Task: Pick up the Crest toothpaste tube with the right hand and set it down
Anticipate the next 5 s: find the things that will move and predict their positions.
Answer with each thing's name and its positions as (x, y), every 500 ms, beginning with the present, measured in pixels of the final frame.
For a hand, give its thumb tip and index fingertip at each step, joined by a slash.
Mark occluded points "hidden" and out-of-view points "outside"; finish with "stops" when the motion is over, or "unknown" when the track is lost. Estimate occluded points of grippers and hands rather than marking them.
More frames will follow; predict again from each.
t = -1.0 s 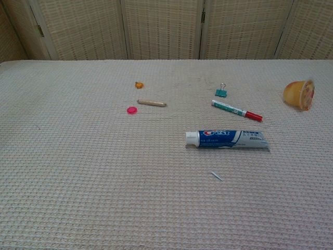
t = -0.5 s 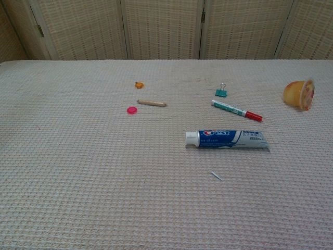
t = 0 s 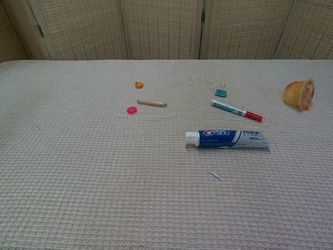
blue and white Crest toothpaste tube: (227, 139) (227, 139) (227, 139) (227, 139) (226, 138) (220, 128) (194, 97) (145, 79) (122, 74) (117, 78) (118, 85)
right robot hand: outside outside (260, 139)/(231, 99) (243, 148)/(222, 121) (233, 147)/(220, 130) (226, 133)/(216, 120) (203, 102)/(188, 87) (161, 84)/(140, 67) (133, 80)/(119, 63) (128, 85)/(114, 67) (129, 91)/(114, 72)
left robot hand: outside outside outside outside outside outside outside (39, 62)/(50, 10) (61, 72)/(72, 23) (64, 78)/(73, 33) (63, 80)/(73, 38)

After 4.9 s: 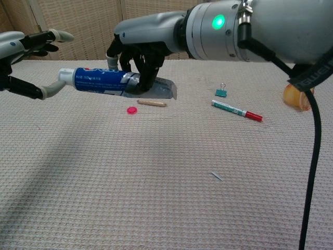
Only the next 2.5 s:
blue and white Crest toothpaste tube: (118, 84) (120, 89) (121, 94) (143, 101) (196, 127) (217, 143)
right robot hand: (128, 90)/(113, 71) (131, 96)/(116, 78) (131, 100)/(116, 83) (151, 106)/(137, 90) (204, 127)/(186, 112) (253, 111)/(225, 88)
left robot hand: (65, 82)/(73, 39) (56, 72)/(72, 36) (55, 65)/(77, 35) (50, 66)/(73, 34) (25, 75)/(45, 37) outside

